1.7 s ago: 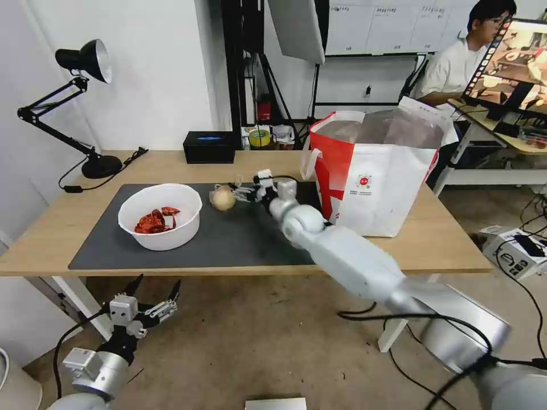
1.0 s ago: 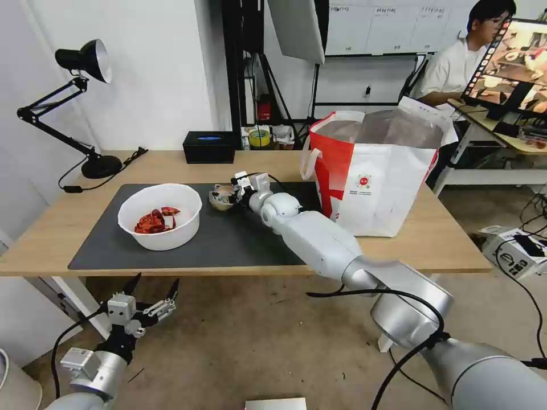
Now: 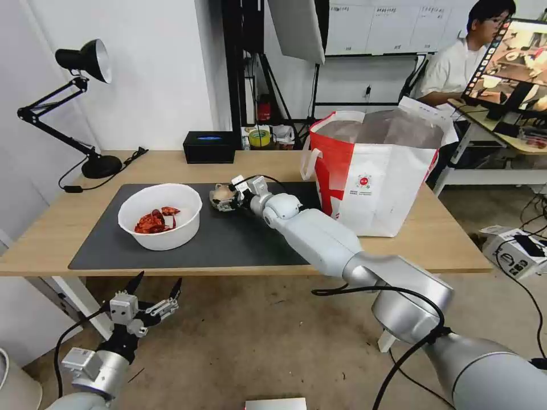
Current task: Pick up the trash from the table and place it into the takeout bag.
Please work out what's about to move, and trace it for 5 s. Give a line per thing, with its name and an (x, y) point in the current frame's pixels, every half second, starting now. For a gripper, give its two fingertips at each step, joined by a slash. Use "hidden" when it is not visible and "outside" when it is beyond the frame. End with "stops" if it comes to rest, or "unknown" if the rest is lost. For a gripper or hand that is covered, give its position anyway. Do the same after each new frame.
tan crumpled plastic-wrapped trash: (222, 197) (222, 196) (228, 192) (245, 186) (279, 147) (325, 97) (357, 92) (364, 101) (370, 108) hidden hidden
robot's right gripper: (238, 187)/(214, 201) (232, 194)/(218, 202) (226, 195)/(223, 196) (248, 188)/(246, 189) (276, 155)/(274, 156) (339, 91)/(337, 91) (359, 96)/(357, 96) (367, 100)/(362, 100) (384, 102)/(356, 103) (389, 105)/(350, 108) (385, 108)/(345, 111)

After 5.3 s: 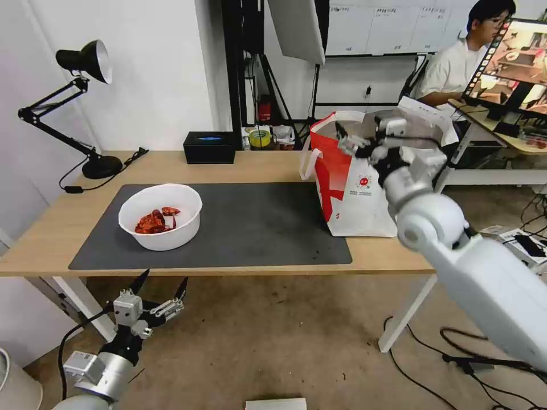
robot's left gripper: (147, 272)/(187, 279) (143, 271)/(184, 277) (144, 269)/(185, 276) (143, 271)/(184, 278) (128, 260)/(170, 266) (102, 213)/(144, 219) (87, 213)/(122, 207) (98, 223)/(130, 211) (99, 225)/(132, 213) (108, 227)/(139, 217) (119, 227)/(134, 222)
robot's right gripper: (378, 116)/(338, 122) (372, 185)/(332, 193) (379, 237)/(338, 243) (370, 254)/(331, 260) (366, 257)/(327, 264) stops

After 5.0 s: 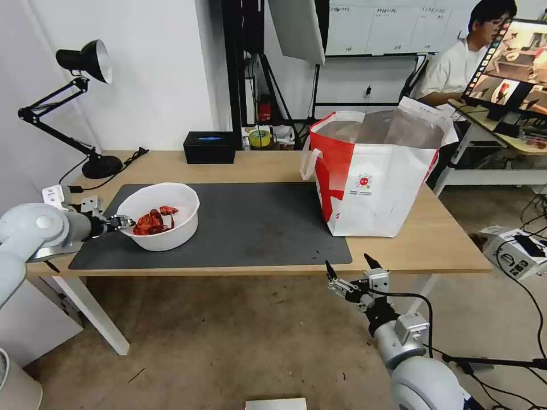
white bowl with crayfish shells: (158, 216) (161, 226) (180, 197) (235, 147) (287, 103) (327, 90) (358, 88) (357, 103) (359, 117) (354, 139) hidden
robot's left gripper: (119, 227)/(134, 222) (130, 225)/(130, 225) (149, 196)/(149, 196) (202, 128)/(202, 128) (253, 100)/(253, 100) (285, 89)/(285, 89) (317, 85)/(318, 85) (314, 95)/(314, 95) (328, 103)/(328, 103) (319, 111)/(322, 111) (305, 114)/(327, 116)

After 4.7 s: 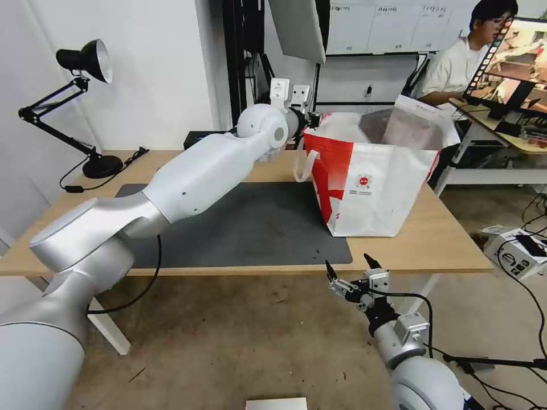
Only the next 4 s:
robot's left gripper: (313, 114)/(324, 115) (299, 113)/(328, 116) (276, 113)/(311, 116) (221, 117)/(255, 118) (161, 133)/(201, 140) (122, 211)/(164, 213) (120, 251)/(162, 250) (124, 253)/(166, 253) (124, 253)/(166, 252)

